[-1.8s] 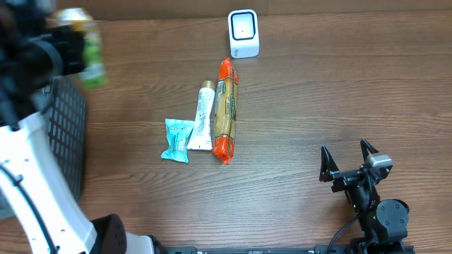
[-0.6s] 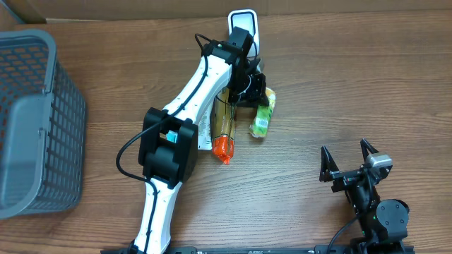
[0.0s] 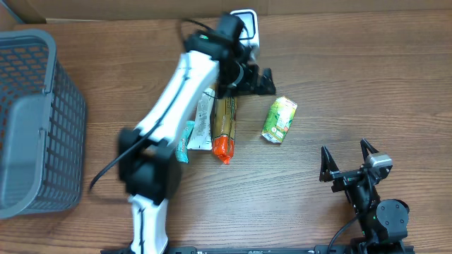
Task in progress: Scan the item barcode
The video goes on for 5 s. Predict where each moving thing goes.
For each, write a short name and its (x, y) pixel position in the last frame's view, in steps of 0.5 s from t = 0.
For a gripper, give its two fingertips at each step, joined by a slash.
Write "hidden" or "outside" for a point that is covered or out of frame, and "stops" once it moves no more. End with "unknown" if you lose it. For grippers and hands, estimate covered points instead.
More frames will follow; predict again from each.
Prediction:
left gripper: (275, 90)/(269, 72) (187, 91)/(179, 84) (167, 103)/(162, 101) (149, 111)/(142, 110) (131, 107)/(123, 105) stops
right gripper: (323, 146)/(363, 139) (323, 146)/(363, 139) (323, 146)/(363, 139) (323, 146)/(363, 139) (323, 146)/(363, 139) (323, 146)/(363, 139) (323, 146)/(363, 139) (323, 146)/(363, 139) (322, 147)/(362, 140) (317, 152)/(355, 143) (312, 135)/(339, 138)

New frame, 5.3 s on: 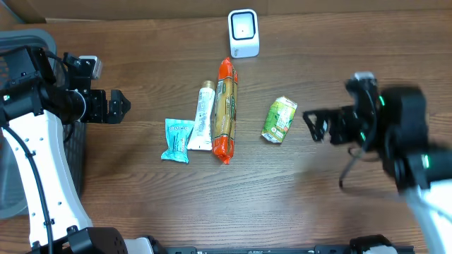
green snack pouch: (280, 120) (280, 120) (278, 120) (277, 122) (266, 119) (264, 121) (273, 123) (276, 123) (276, 123) (273, 124) (273, 130)
right gripper: (304, 114)/(316, 134) (258, 103)/(268, 107) (257, 123)/(278, 125) (261, 131)/(280, 129) (258, 121)/(270, 123) (267, 125)/(275, 126) (274, 113)/(282, 114) (271, 108)/(279, 111) (273, 113)/(283, 116) (268, 117)/(278, 118) (269, 122)/(279, 122)

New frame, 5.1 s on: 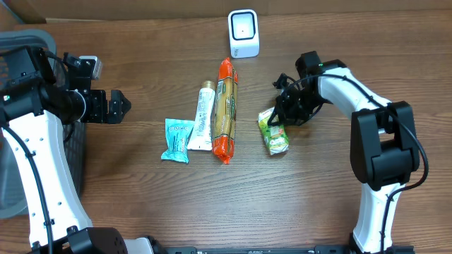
green snack pouch: (273, 131) (285, 123) (286, 123) (295, 121) (297, 121) (296, 121) (295, 121) (291, 121) stops
right gripper: (269, 123)/(280, 123) (280, 116)/(290, 116) (276, 118)/(293, 118) (298, 66)/(305, 72) (305, 93)/(314, 93) (291, 121)/(303, 122) (286, 121)/(298, 123) (287, 123)/(296, 124) stops

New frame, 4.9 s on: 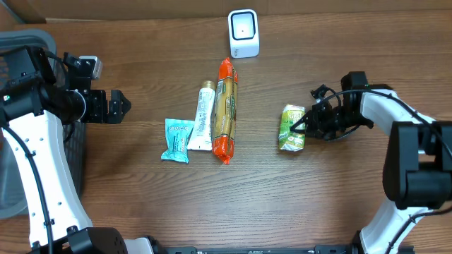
green snack pouch: (292, 128) (287, 107) (269, 77) (272, 13) hidden (242, 20) (242, 20) hidden (326, 61) (345, 99) (347, 112)
right gripper: (290, 128)/(298, 131) (286, 110)/(293, 111) (269, 83)/(276, 85) (266, 18)/(274, 18) (249, 18)/(257, 17) (237, 22)/(246, 19) (237, 22)/(246, 19) (240, 19)/(249, 16) (310, 58)/(316, 60) (341, 97)/(351, 100) (340, 111)/(354, 115)

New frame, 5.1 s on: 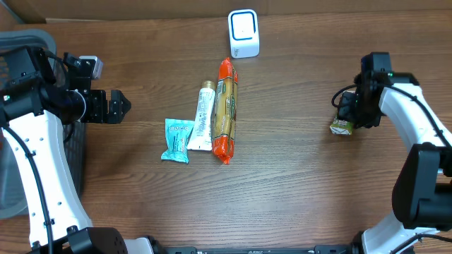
spaghetti pack with orange ends: (225, 111) (225, 111) (226, 111) (227, 112) (228, 112) (234, 119) (241, 124) (244, 125) (249, 124) (256, 118) (263, 112)
right gripper: (339, 112)/(354, 116) (266, 100)/(275, 108) (234, 102)/(243, 109) (229, 112)/(241, 116) (223, 123)/(240, 124) (233, 133)/(247, 127) (243, 138)/(254, 128) (246, 140)/(257, 130) (250, 139)/(261, 130) (257, 135)/(267, 128) (263, 131)/(273, 125)

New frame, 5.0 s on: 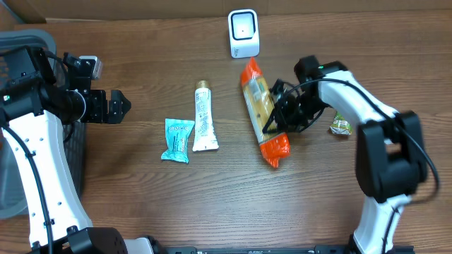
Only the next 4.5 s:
spaghetti pack with orange ends: (263, 112) (271, 63) (280, 63) (290, 17) (265, 6) (268, 19) (269, 30) stops
right gripper: (263, 131)/(273, 125) (267, 99)/(275, 101) (272, 95)/(280, 98) (284, 40)/(293, 42) (262, 11)/(271, 9) (265, 22)/(274, 18) (266, 32)/(276, 27) stops

